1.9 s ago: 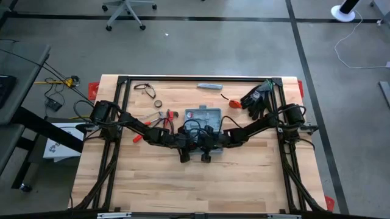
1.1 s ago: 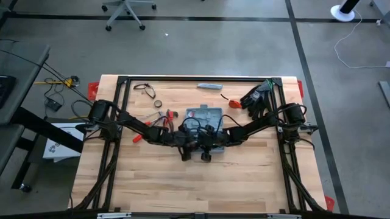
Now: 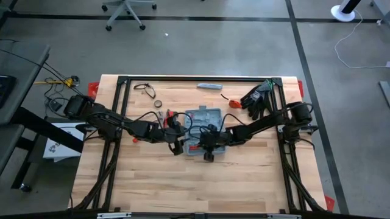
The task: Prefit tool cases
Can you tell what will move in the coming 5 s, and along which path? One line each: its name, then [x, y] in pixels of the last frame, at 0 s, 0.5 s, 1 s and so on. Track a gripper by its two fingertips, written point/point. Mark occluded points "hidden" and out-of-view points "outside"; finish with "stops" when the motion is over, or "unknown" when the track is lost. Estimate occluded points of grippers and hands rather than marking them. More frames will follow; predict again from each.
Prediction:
red-handled screwdriver: [146, 133] [146, 133] [146, 133] [146, 133] [146, 133] [146, 133] [146, 133] [146, 133] [146, 133] [156, 132] [182, 136]
robot's left gripper: [188, 129]/[190, 138] [187, 129]/[189, 137] [187, 128]/[189, 137] [186, 129]/[189, 137] [180, 129]/[182, 137] [155, 128]/[159, 136] [140, 132]/[145, 137] [138, 130]/[144, 135] [146, 136]/[147, 137] [150, 133]/[152, 135] [182, 137]/[182, 138]
robot's right gripper: [198, 146]/[198, 144] [204, 144]/[204, 144] [207, 144]/[207, 144] [208, 144]/[208, 144] [206, 143]/[206, 143] [214, 134]/[214, 134] [217, 134]/[217, 134] [218, 133]/[218, 133] [218, 136]/[218, 136] [219, 137]/[219, 137] [218, 131]/[218, 131]

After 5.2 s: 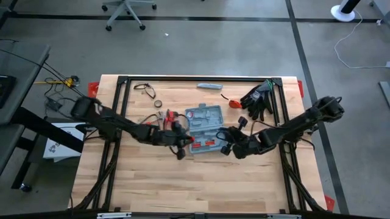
gray-blue tool case: [205, 129] [209, 129] [209, 129] [209, 130] [208, 130] [208, 131] [208, 132] [209, 134] [210, 137] [211, 140] [213, 141]
red-handled screwdriver: [194, 137] [211, 144] [216, 144] [217, 144] [217, 145] [217, 146] [216, 147] [216, 150] [217, 154] [218, 158] [220, 160]
robot's left gripper: [193, 139]/[193, 140] [208, 145]/[208, 147] [214, 141]/[215, 142] [215, 146]/[216, 147] [214, 147]/[215, 150] [214, 146]/[215, 149] [210, 140]/[211, 143] [212, 150]/[212, 152] [212, 150]/[212, 150] stops
robot's right gripper: [220, 128]/[220, 128] [224, 125]/[224, 125] [224, 125]/[224, 125] [224, 125]/[224, 125] [225, 125]/[225, 125] [223, 129]/[223, 129] [223, 128]/[223, 128] [222, 132]/[222, 132] [217, 139]/[217, 139] [218, 149]/[218, 149] [219, 153]/[219, 153]

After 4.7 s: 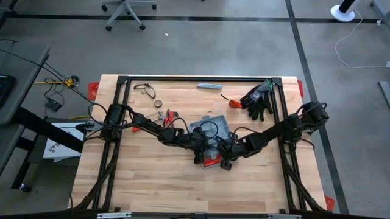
robot's left gripper: [211, 147]/[211, 148] [213, 150]/[213, 150] [214, 157]/[214, 157] [214, 162]/[214, 162] [215, 165]/[215, 165] [215, 166]/[215, 166] [213, 164]/[213, 164] [214, 160]/[214, 160] [215, 162]/[215, 162] stops
robot's right gripper: [219, 152]/[219, 152] [222, 156]/[222, 156] [227, 155]/[227, 155] [232, 157]/[232, 157] [230, 159]/[230, 159] [227, 161]/[227, 161] [225, 160]/[225, 160] [224, 161]/[224, 161] [225, 159]/[225, 159] [226, 158]/[226, 158] [227, 154]/[227, 154]

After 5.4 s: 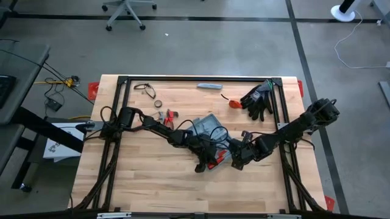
gray-blue tool case: [212, 142] [212, 142] [212, 142] [210, 140] [207, 137] stops
red-handled screwdriver: [220, 158] [220, 158] [219, 159] [220, 156] [221, 151] [220, 150] [219, 149] [218, 150] [218, 151] [216, 153] [213, 154]
robot's left gripper: [215, 164]/[215, 164] [215, 164]/[215, 164] [214, 165]/[214, 165] [216, 163]/[216, 163] [218, 151]/[218, 151] [217, 152]/[217, 152] [218, 154]/[218, 154] [213, 153]/[213, 153] [203, 150]/[203, 150] [202, 144]/[202, 144] [200, 151]/[200, 151]
robot's right gripper: [233, 150]/[233, 150] [232, 151]/[232, 151] [231, 153]/[231, 153] [228, 150]/[228, 150] [228, 143]/[228, 143] [226, 139]/[226, 139] [226, 139]/[226, 139] [226, 134]/[226, 134] [225, 133]/[225, 133] [226, 142]/[226, 142] [223, 147]/[223, 147]

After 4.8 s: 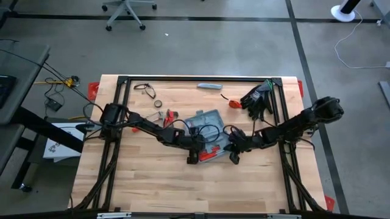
red-handled screwdriver: [216, 153] [209, 154] [206, 154] [205, 154] stops
robot's left gripper: [200, 149]/[200, 149] [198, 146]/[198, 146] [191, 136]/[191, 136] [195, 136]/[195, 136] [189, 131]/[189, 131] [172, 110]/[172, 110] [154, 107]/[156, 110] [146, 111]/[149, 116] [148, 115]/[148, 116] stops
robot's right gripper: [224, 149]/[224, 149] [224, 136]/[224, 136] [226, 138]/[226, 138] [224, 144]/[224, 144] [226, 141]/[226, 141] stops

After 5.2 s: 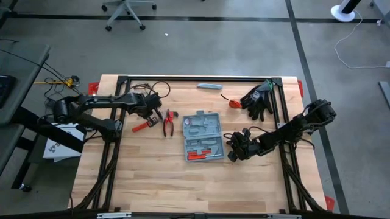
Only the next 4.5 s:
robot's left gripper: [149, 112]/[149, 113] [150, 112]/[150, 112] [146, 113]/[150, 118] [149, 117]/[149, 118] [153, 114]/[153, 114] [151, 115]/[152, 116] [151, 115]/[154, 119] [152, 117]/[152, 118] [152, 114]/[152, 114] [154, 116]/[156, 118]

